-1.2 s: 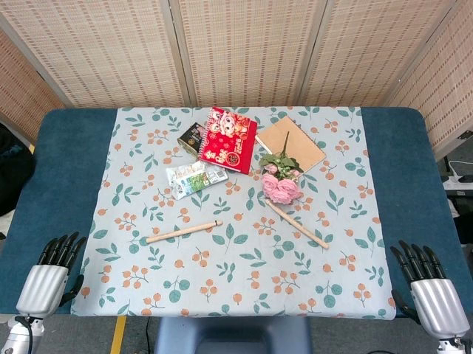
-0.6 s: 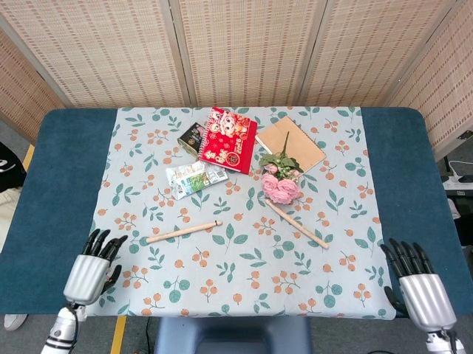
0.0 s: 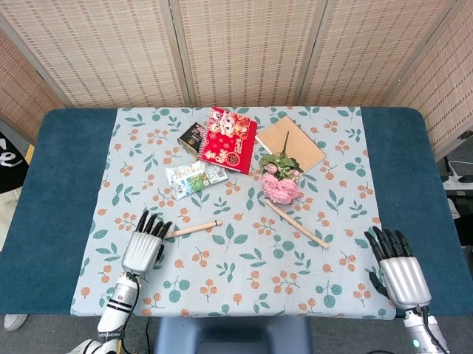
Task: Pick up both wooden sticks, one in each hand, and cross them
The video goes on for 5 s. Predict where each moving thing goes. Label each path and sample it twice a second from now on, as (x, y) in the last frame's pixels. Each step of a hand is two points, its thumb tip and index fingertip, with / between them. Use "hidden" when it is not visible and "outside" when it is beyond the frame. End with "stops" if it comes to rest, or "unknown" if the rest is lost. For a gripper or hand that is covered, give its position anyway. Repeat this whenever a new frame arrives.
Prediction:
wooden stick with dark mark: (184, 232) (184, 232) (184, 231) (184, 229) (174, 230) (167, 228) (165, 226) (163, 225) (162, 224) (158, 220) (167, 216)
plain wooden stick: (297, 224) (297, 224) (297, 224) (297, 224) (297, 224) (297, 224) (296, 225) (295, 228) (297, 229) (295, 227) (273, 234)
left robot hand: (163, 246)/(171, 223) (163, 244)/(169, 226) (162, 242)/(168, 225) (160, 240)/(166, 225) (149, 239)/(153, 225) (142, 236)/(146, 223) (140, 235)/(144, 221) (138, 234)/(142, 220) (137, 234)/(141, 220) (135, 231)/(138, 217) (145, 229)/(147, 215)
right robot hand: (370, 273)/(365, 232) (371, 270)/(367, 230) (370, 267)/(365, 227) (359, 259)/(354, 221) (322, 249)/(319, 221) (312, 241)/(312, 217) (307, 238)/(307, 218) (304, 238)/(304, 221) (306, 238)/(306, 223) (306, 238)/(305, 222) (290, 247)/(287, 229)

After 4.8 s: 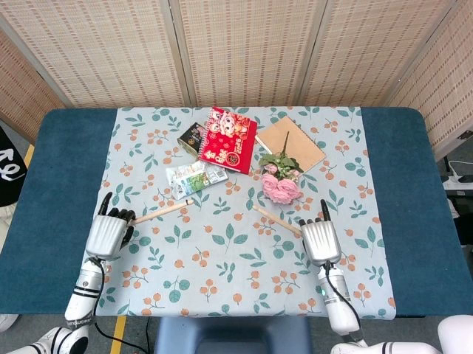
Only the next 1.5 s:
wooden stick with dark mark: (154, 215) (186, 218) (204, 226) (214, 230)
plain wooden stick: (288, 226) (251, 247) (250, 239) (249, 235)
left robot hand: (132, 227)/(134, 214) (164, 231)/(166, 216) (177, 237)/(180, 222) (185, 240)/(188, 225)
right robot hand: (304, 240)/(301, 221) (269, 257)/(265, 240) (267, 250)/(264, 233) (266, 246)/(263, 228)

